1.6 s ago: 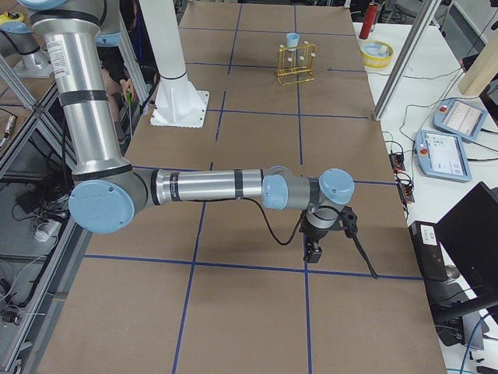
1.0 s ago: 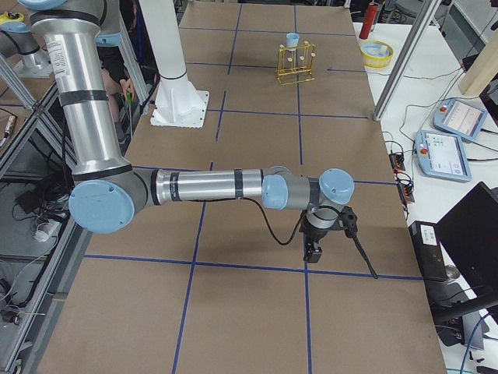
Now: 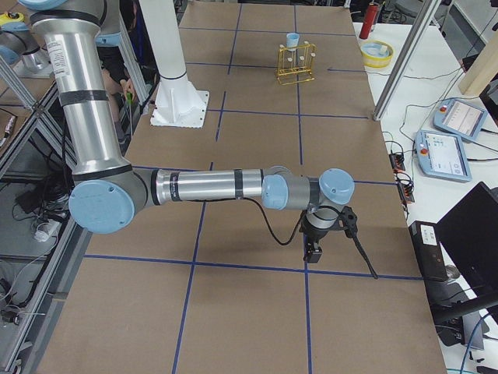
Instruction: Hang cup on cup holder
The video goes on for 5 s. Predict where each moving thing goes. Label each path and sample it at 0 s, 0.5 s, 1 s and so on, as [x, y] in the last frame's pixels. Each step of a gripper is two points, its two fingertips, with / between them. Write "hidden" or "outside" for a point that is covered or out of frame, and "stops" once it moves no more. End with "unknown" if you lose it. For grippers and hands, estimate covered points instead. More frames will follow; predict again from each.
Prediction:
robot's left gripper: outside outside outside outside/[290, 1] [295, 1]/[294, 7] [301, 5]/[300, 12] [298, 15]/[298, 23] [292, 22]/[293, 29] [285, 26]/[287, 33] [280, 33]/[282, 40] [277, 36]/[280, 43]

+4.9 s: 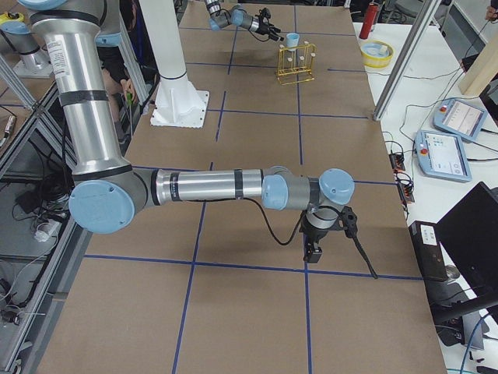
robot's left gripper: [278, 35]/[281, 43] [278, 38]/[280, 46] [282, 38]/[286, 45] [286, 40]/[290, 47] [288, 41]/[292, 48] [291, 42]/[295, 49] [291, 43]/[296, 50] [290, 45]/[294, 52] [291, 45]/[295, 52] [292, 46]/[295, 51] [294, 42]/[297, 47]

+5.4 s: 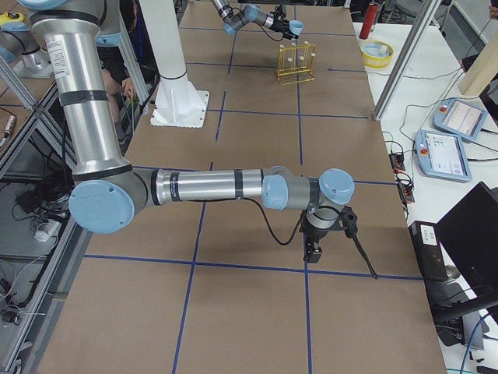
light blue cup: [295, 28] [293, 19] [292, 12] [290, 9] [288, 13] [285, 20] [283, 28] [281, 34] [280, 38] [279, 42] [280, 47]
robot's left gripper: [294, 34]/[295, 41] [294, 23]/[291, 33] [295, 11]/[291, 23] [297, 1]/[293, 11] [290, 7]/[287, 13] [287, 17]/[285, 21] [286, 27]/[285, 29] [285, 34]/[284, 35] [284, 39]/[283, 40] [283, 42]/[282, 43] [282, 45]/[281, 46]

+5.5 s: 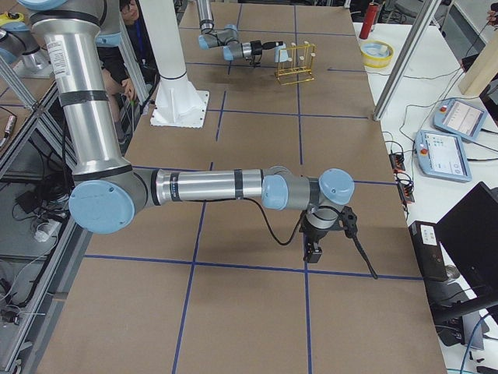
robot's left gripper: [281, 46]/[279, 46] [281, 46]/[279, 46] [281, 40]/[279, 41] [278, 25]/[277, 29] [277, 16]/[277, 28] [276, 17]/[276, 34] [273, 26]/[274, 39] [270, 38]/[271, 44] [277, 29]/[275, 37] [282, 22]/[277, 31] [286, 12]/[280, 21]

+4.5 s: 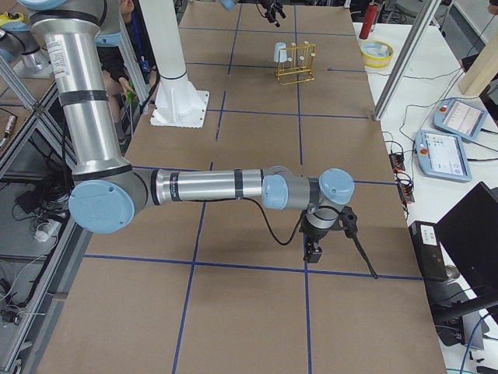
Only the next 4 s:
robot's left gripper: [282, 22]/[277, 30] [287, 11]/[280, 20] outside/[286, 7] outside/[284, 7] [288, 3]/[281, 9] [287, 2]/[280, 9] [283, 1]/[277, 7] [276, 2]/[272, 8] outside/[272, 2]

